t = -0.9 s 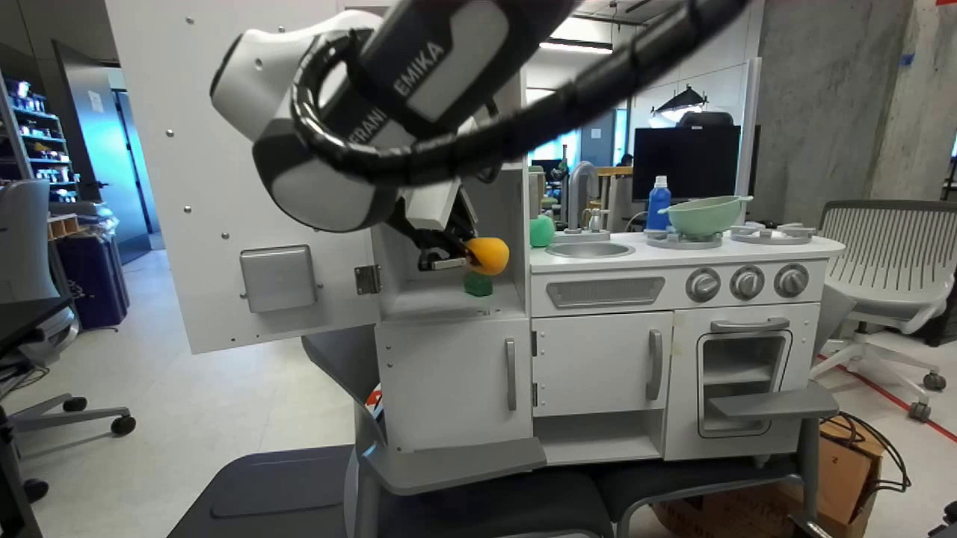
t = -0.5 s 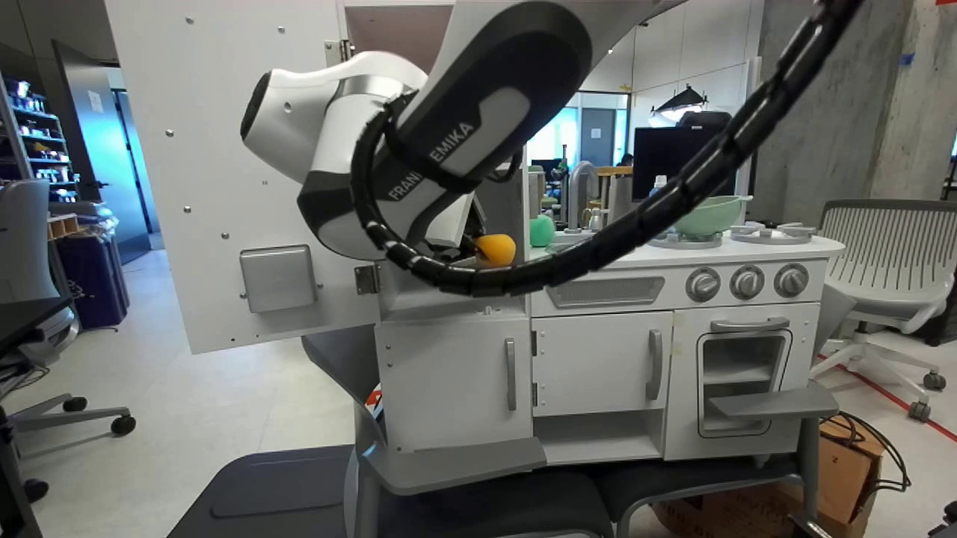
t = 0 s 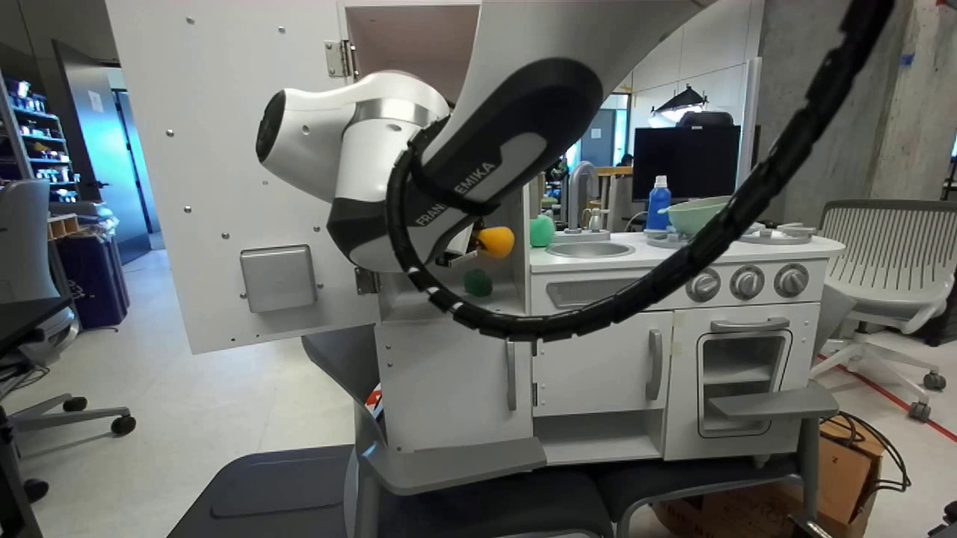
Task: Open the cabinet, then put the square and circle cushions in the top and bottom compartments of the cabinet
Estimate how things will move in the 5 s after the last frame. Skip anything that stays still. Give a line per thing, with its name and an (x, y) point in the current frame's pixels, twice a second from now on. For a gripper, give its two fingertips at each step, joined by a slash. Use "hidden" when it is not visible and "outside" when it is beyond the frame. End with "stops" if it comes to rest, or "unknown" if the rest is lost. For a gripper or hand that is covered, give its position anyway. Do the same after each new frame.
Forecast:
orange round cushion: (496, 244) (505, 242) (504, 245) (501, 266) (499, 276) stops
gripper: (489, 233)/(487, 244) (498, 233)/(495, 243) (500, 221)/(492, 249) (504, 210)/(490, 257) (478, 227)/(463, 274) (418, 195)/(400, 236) (355, 151)/(328, 177) (379, 207)/(351, 223) (494, 281)/(505, 294) (531, 287)/(559, 325) (628, 247)/(654, 292)

